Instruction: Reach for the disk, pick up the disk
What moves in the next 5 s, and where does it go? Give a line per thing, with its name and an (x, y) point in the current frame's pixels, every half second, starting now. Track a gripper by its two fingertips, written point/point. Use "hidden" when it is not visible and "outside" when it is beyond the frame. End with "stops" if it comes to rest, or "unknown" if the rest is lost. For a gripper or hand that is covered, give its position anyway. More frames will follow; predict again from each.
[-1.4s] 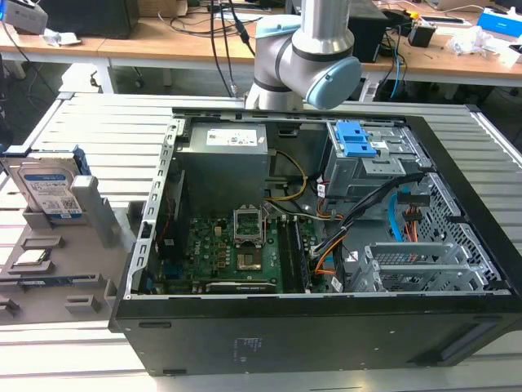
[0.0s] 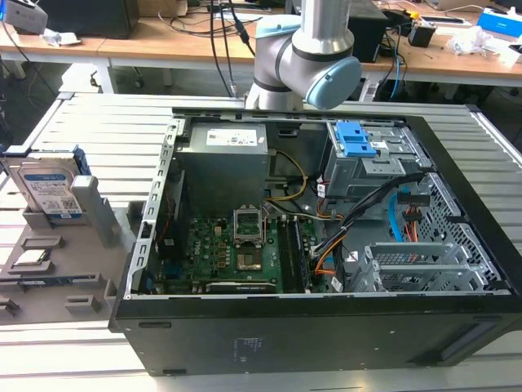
gripper: (1, 138)/(1, 138) (2, 138)/(2, 138) (3, 138)/(2, 138) outside outside outside (1, 133)/outside (5, 125)/outside (6, 123)/outside (11, 118)/outside (14, 120)/outside

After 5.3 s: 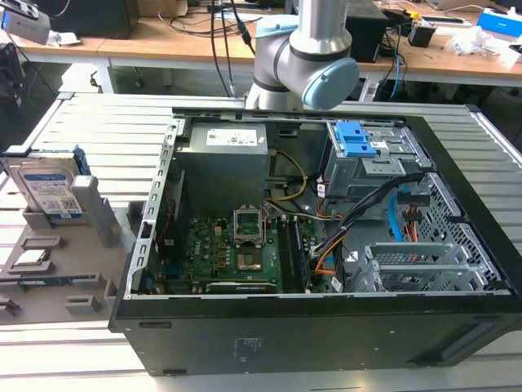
gripper: (17, 124)/outside (22, 133)/(1, 155) (28, 140)/(7, 162) (33, 149)/(14, 171) (37, 156)/(20, 178) (39, 160)/(23, 182) (40, 161)/(24, 183) (37, 167)/(28, 179) stops

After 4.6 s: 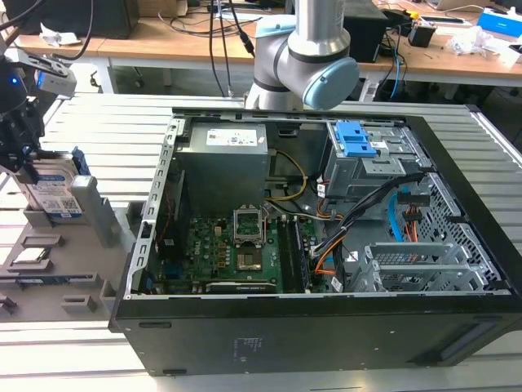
hard disk in blue caddy: (53, 187) (53, 187) (52, 186) (51, 183) (50, 180) (48, 177) (46, 171) (43, 166) (41, 160) (38, 154) (36, 148)
gripper: (37, 167)/(28, 180) (37, 168)/(29, 180) (37, 168)/(29, 180) (37, 166)/(28, 178) (34, 161)/(25, 173) (31, 156)/(21, 168) (27, 150)/(17, 162) (24, 143)/(14, 155) (20, 137)/(10, 149) (16, 129)/(5, 141) (13, 124)/(1, 135)

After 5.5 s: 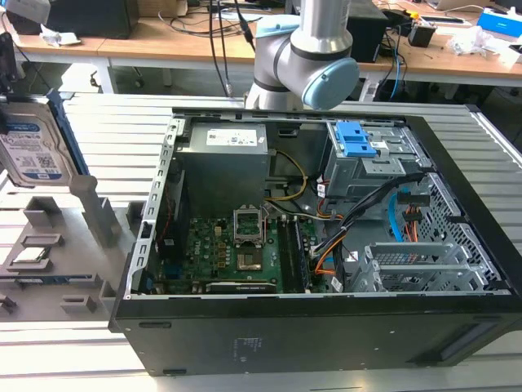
hard disk in blue caddy: (33, 140) (31, 135) (29, 129) (27, 124) (24, 117) (21, 110) (19, 103) (16, 96) (13, 89) (10, 81) (7, 72)
gripper: (8, 117)/outside (4, 109)/outside (0, 103)/outside outside outside outside outside outside outside outside outside

